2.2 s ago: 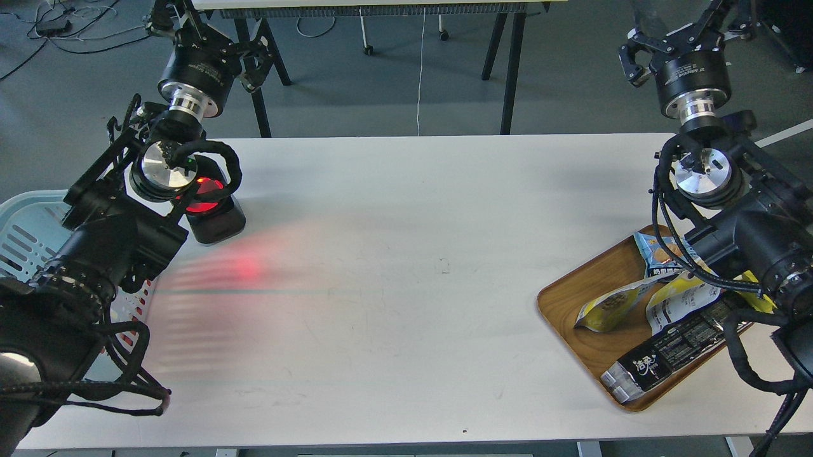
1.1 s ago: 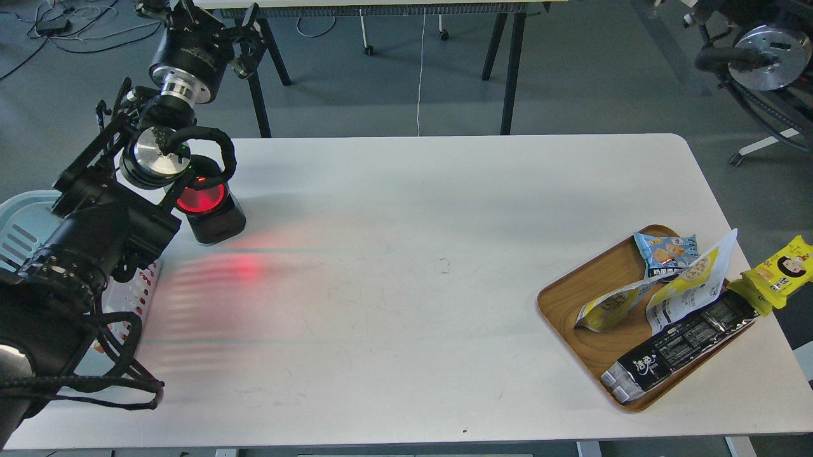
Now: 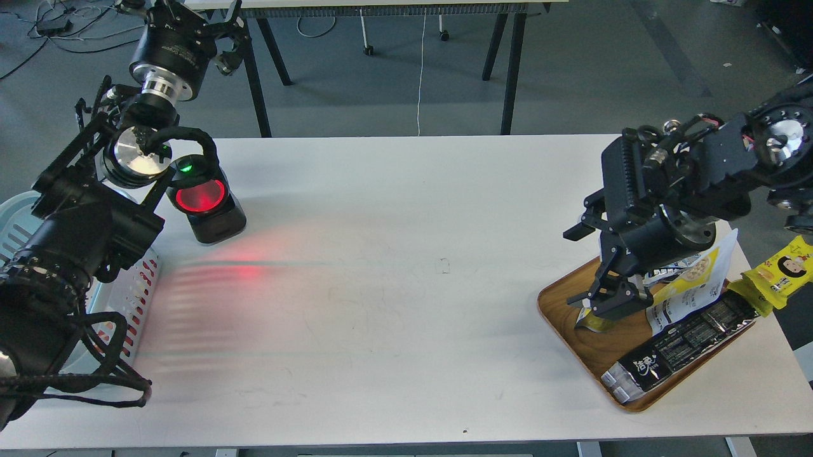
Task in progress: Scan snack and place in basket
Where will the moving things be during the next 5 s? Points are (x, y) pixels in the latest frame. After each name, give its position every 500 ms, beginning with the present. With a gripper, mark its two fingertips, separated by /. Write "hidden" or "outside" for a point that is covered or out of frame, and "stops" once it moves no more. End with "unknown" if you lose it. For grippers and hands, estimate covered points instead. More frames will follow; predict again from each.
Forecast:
yellow and white snack pouch: (617, 305) (617, 305) (617, 305) (616, 304) (567, 281) (465, 236) (405, 230) (382, 246) (382, 261) (381, 270) (382, 281)
robot's right gripper: (567, 297)/(566, 238) (629, 316)/(622, 268) (634, 291)/(631, 270) (641, 280)/(641, 280) (603, 239)/(603, 239) (479, 186)/(479, 186) (421, 201)/(421, 201) (406, 231)/(406, 231) (404, 240)/(404, 240) (403, 246)/(403, 244) (402, 251)/(402, 239)

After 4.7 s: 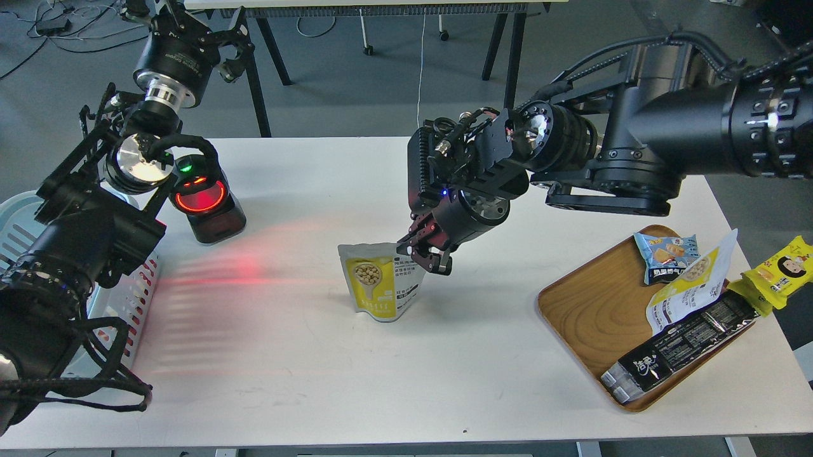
yellow and white snack pouch: (381, 279) (382, 282) (386, 286) (387, 287) (387, 287) (387, 287) (387, 287) (387, 287) (391, 284) (396, 281) (350, 241)
robot's left gripper: outside/(249, 15) outside/(250, 15) outside/(252, 1) outside outside (504, 115)/(461, 93) (432, 255)/(418, 209) (388, 277)/(378, 241) (380, 270)/(377, 258) (385, 255)/(385, 255) (334, 210)/(334, 210)
robot's right gripper: (402, 249)/(402, 244) (391, 253)/(392, 219) (401, 148)/(431, 103) outside outside outside outside/(669, 13) outside/(673, 17) outside/(680, 14) outside/(685, 18) outside/(692, 18)

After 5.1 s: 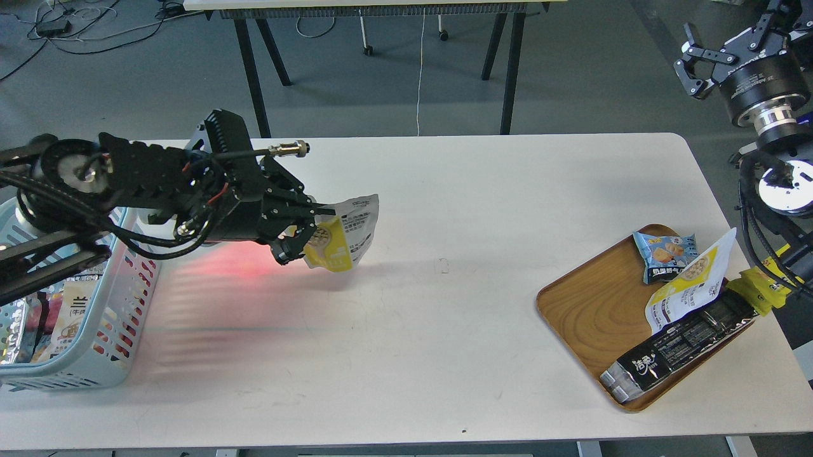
yellow and white snack pouch: (340, 234) (269, 241) (245, 240) (236, 237) (227, 234) (97, 191) (27, 207) (22, 238) (62, 252) stops
robot's left gripper: (318, 208)/(318, 208) (242, 213)/(242, 213) (225, 210)/(225, 210) (225, 210)/(225, 210) (200, 200)/(200, 199) (64, 152)/(64, 152) outside outside (27, 162)/outside outside outside
robot's right gripper: outside/(692, 18) outside/(693, 21) outside/(691, 22) outside/(687, 22) outside/(687, 22) outside/(688, 16) outside/(694, 8) outside/(688, 9) outside/(690, 7) outside outside

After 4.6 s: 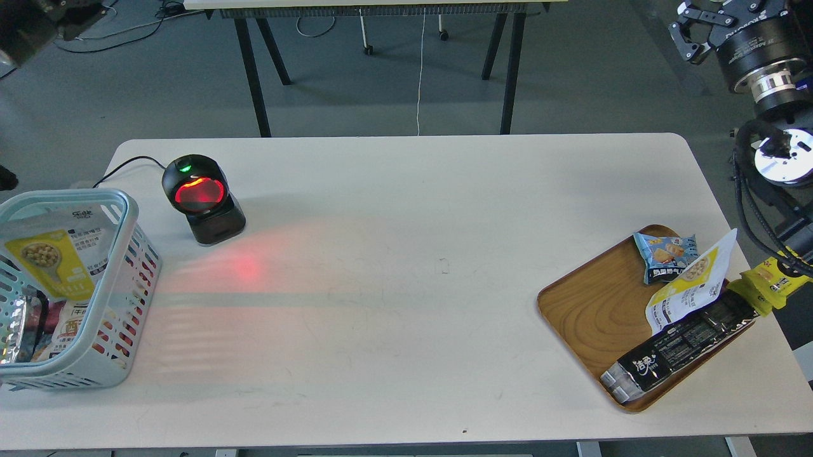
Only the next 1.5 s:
robot's left gripper: outside outside outside/(211, 10) unknown
robot's right gripper: outside outside outside/(653, 11) unknown

